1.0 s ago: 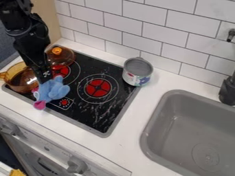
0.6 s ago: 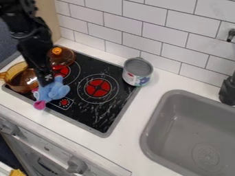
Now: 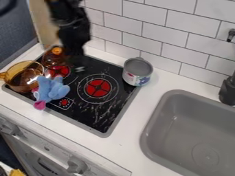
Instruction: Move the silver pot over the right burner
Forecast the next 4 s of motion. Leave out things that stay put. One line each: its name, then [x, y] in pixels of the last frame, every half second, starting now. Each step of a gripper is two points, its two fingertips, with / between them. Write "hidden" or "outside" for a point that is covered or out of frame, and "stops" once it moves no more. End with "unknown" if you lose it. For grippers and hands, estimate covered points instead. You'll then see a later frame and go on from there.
silver can with colorful label: [138, 72] [138, 72] [138, 72] [134, 72] [130, 72] [114, 72] [97, 73] [79, 74] [69, 75]
black robot gripper: [79, 75]/[80, 72] [130, 77]/[130, 75] [158, 85]/[159, 82] [154, 89]/[155, 85] [151, 93]/[152, 89] [136, 90]/[137, 87] [117, 83]/[119, 80] [98, 81]/[99, 78] [86, 80]/[87, 77]

